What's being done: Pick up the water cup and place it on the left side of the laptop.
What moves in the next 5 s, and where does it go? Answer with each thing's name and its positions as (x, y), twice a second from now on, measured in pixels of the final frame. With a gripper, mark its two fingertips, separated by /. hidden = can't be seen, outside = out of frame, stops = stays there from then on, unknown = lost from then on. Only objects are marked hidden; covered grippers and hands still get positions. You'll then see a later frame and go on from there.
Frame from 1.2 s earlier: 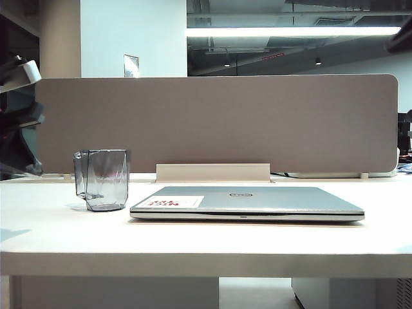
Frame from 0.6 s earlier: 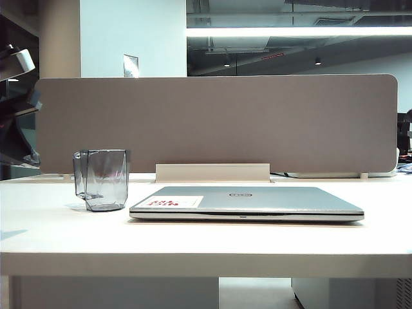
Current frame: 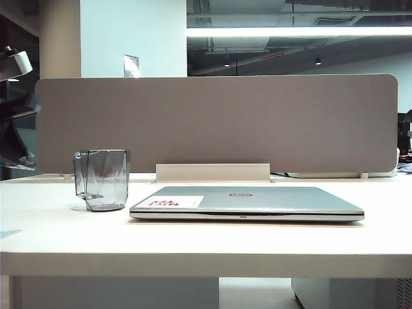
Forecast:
robot's left gripper: (33, 162)/(35, 162) (32, 162)/(34, 162) (31, 162)/(33, 162) (34, 162)/(36, 162) (31, 162)/(33, 161) outside outside outside outside stops

